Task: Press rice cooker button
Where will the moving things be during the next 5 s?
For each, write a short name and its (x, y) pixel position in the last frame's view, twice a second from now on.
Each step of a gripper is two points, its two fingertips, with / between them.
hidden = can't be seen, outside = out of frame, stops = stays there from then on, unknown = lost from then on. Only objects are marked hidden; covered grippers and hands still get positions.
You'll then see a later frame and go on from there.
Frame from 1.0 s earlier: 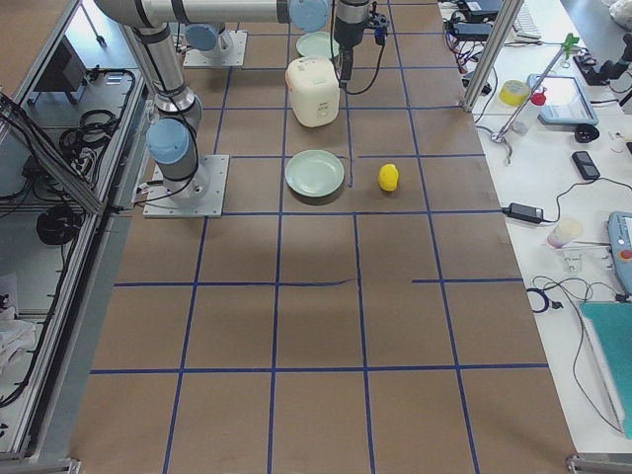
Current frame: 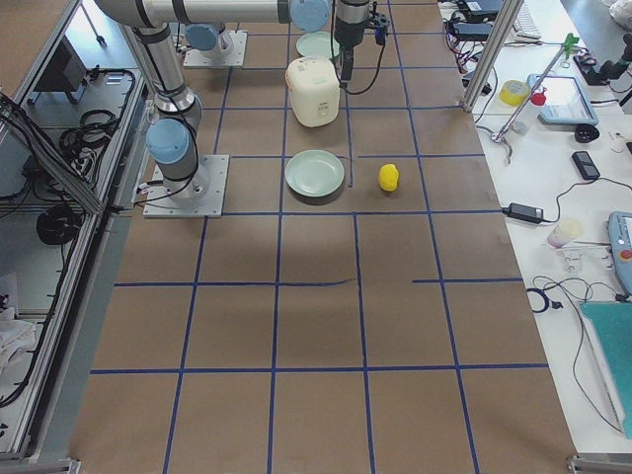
black robot gripper: (343, 86)/(345, 86) (343, 86)/(345, 86) (342, 83)/(344, 83) (337, 73)/(339, 73) (332, 64)/(334, 64) (330, 68)/(332, 68) (327, 74)/(329, 74) (326, 78)/(328, 78) stops

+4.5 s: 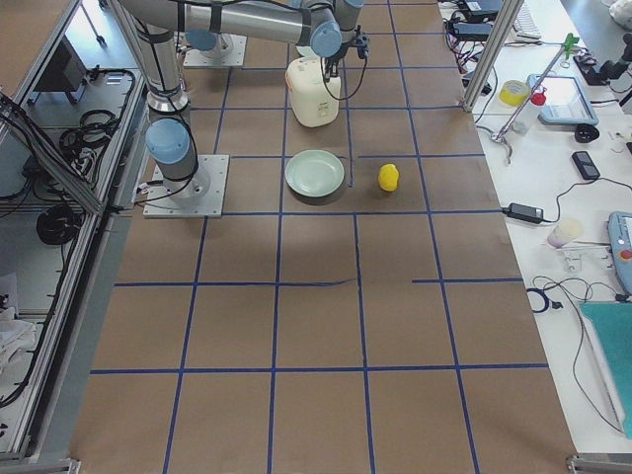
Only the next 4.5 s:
cream rice cooker lid: (311, 71) (311, 71) (311, 71) (311, 71) (312, 69) (312, 60) (309, 46) (307, 38) stops
black robot gripper: (326, 81)/(328, 81) (325, 81)/(327, 81) (323, 80)/(325, 80) (322, 80)/(324, 80) (322, 72)/(324, 72) (326, 58)/(328, 58) (335, 56)/(337, 56) (344, 62)/(346, 62) (352, 80)/(354, 80) (358, 94)/(360, 94)

